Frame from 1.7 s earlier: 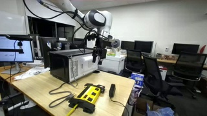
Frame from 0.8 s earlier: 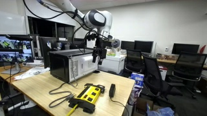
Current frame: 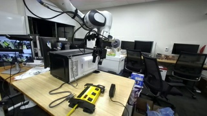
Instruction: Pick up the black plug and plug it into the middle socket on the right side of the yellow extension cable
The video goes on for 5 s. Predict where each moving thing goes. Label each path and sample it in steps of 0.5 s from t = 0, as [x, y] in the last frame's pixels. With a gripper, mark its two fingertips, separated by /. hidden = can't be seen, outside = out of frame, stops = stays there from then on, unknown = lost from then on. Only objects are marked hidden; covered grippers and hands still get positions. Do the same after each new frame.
gripper: [100, 65]/[94, 63] [100, 65]/[94, 63] [103, 66]/[97, 64] [109, 72]/[101, 69] [117, 76]/[107, 73] [113, 82]/[103, 78] [114, 85]/[102, 82] [118, 87]/[106, 84] [118, 88]/[107, 86] [119, 90]/[108, 88] [114, 93]/[109, 92]

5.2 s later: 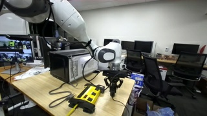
black plug adapter: [113, 90] [112, 85] [112, 81] [104, 79] [103, 80] [102, 81] [101, 81] [102, 82] [104, 83] [103, 85] [101, 87]
gripper: [114, 93]/[110, 92] [114, 88]/[110, 87] [116, 82]/[111, 82] [106, 81]/[102, 81] [103, 80]/[99, 80] [102, 79]/[99, 80] [103, 82]/[100, 83] [103, 82]/[100, 84] [106, 84]/[104, 86] [104, 86]/[103, 88] [102, 87]/[100, 90]

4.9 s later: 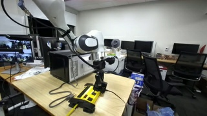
black plug adapter: [101, 87] [99, 88] [98, 88] [99, 87] [99, 88] [99, 88] [99, 88] [99, 89] stops
gripper: [102, 87]/[101, 89] [99, 88]/[98, 90] [99, 88]/[98, 90] [100, 87]/[99, 90] [100, 88]/[99, 91] [100, 88]/[99, 91] [100, 89]/[99, 91] [100, 90]/[99, 92] stops

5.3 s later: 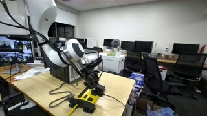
gripper: [99, 88]/[97, 92] [99, 82]/[93, 90] [101, 77]/[91, 82] [105, 73]/[97, 73] [101, 78]/[100, 77] [98, 78]/[98, 78] [104, 77]/[104, 77] [101, 78]/[101, 78] [94, 82]/[94, 81] [92, 84]/[92, 84] [93, 85]/[93, 85]

